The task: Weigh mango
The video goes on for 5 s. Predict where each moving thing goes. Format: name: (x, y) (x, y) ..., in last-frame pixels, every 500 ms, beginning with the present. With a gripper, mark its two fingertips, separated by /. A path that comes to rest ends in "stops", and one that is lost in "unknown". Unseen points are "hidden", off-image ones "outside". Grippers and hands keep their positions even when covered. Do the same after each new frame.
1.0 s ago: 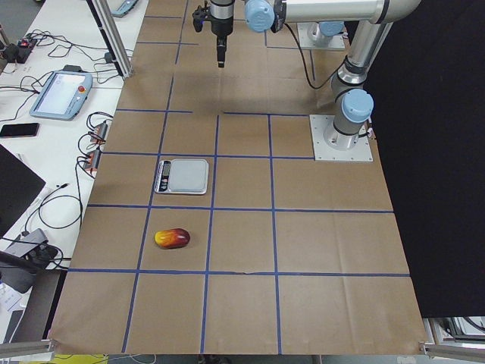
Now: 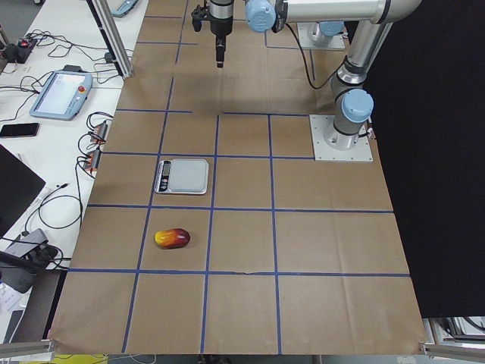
red and yellow mango: (172, 238) (172, 238) (172, 238) (172, 238) (172, 238) (172, 238) (172, 223) (171, 203) (171, 184) (176, 174) (179, 169)
black robot gripper: (220, 67)/(220, 61) (214, 82)/(215, 74) (192, 149)/(193, 139) (171, 212)/(172, 198) (160, 241)/(163, 226) (165, 250)/(167, 234) (167, 236)/(169, 221) (167, 216)/(169, 202) (168, 197)/(170, 184) (174, 186)/(176, 174) (179, 168)/(180, 157)

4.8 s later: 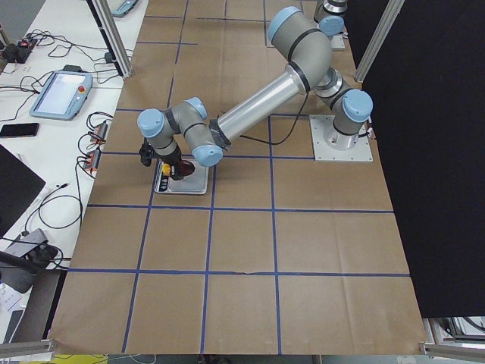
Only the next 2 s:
black robot gripper: (177, 179)/(179, 168) (181, 152)/(181, 142) (185, 125)/(184, 116) (198, 96)/(196, 88) (216, 69)/(214, 62)

